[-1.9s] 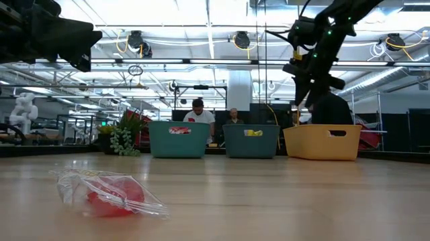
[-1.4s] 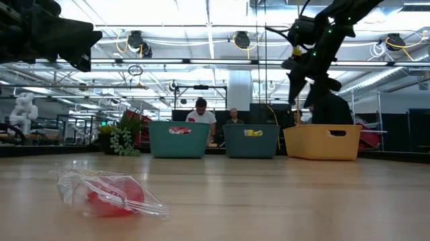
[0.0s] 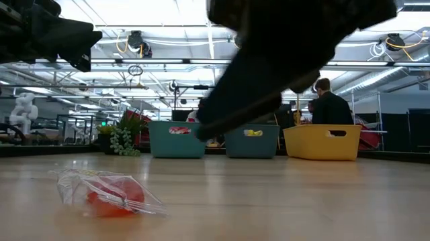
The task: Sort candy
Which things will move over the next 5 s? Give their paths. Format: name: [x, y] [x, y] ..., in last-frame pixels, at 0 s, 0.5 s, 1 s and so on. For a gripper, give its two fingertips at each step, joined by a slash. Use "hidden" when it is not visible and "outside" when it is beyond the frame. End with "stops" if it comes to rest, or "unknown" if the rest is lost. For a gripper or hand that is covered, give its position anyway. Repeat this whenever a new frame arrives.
red candy in clear wrapper: [111, 195] [110, 197] [155, 154] [216, 88] [269, 91] [294, 106] hidden hidden hidden hidden hidden
robot's left gripper: [101, 35]/[92, 28] [101, 35]/[92, 28] [101, 35]/[92, 28] [101, 35]/[92, 28] [101, 35]/[92, 28] [101, 35]/[92, 28] [101, 35]/[92, 28] [101, 35]/[92, 28] [101, 35]/[92, 28] [101, 35]/[92, 28] [107, 43]/[100, 37]
robot's right gripper: [204, 115]/[203, 133] [92, 233]/[129, 206] [149, 162]/[151, 162] [209, 76]/[210, 76] [267, 89]/[267, 89] [293, 107]/[299, 108] [292, 108]/[306, 109] [291, 107]/[305, 109] [256, 98]/[269, 103] [229, 90]/[239, 97] [238, 92]/[243, 101]

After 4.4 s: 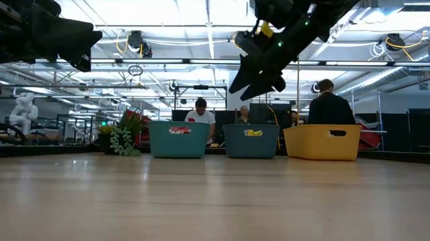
robot's left gripper: [101, 35]/[92, 28] [104, 38]/[97, 32] [111, 59]/[106, 53] [111, 60]/[106, 54] [111, 60]/[106, 54] [111, 59]/[106, 54] [111, 59]/[106, 53] [111, 59]/[106, 53] [111, 59]/[106, 53] [114, 63]/[112, 58] [114, 63]/[111, 58]
robot's right gripper: [231, 93]/[242, 100] [234, 87]/[239, 95] [279, 63]/[276, 81] [330, 34]/[316, 58] [341, 46]/[327, 68] [352, 46]/[335, 66] [351, 60]/[333, 68] [350, 62]/[333, 72] stops

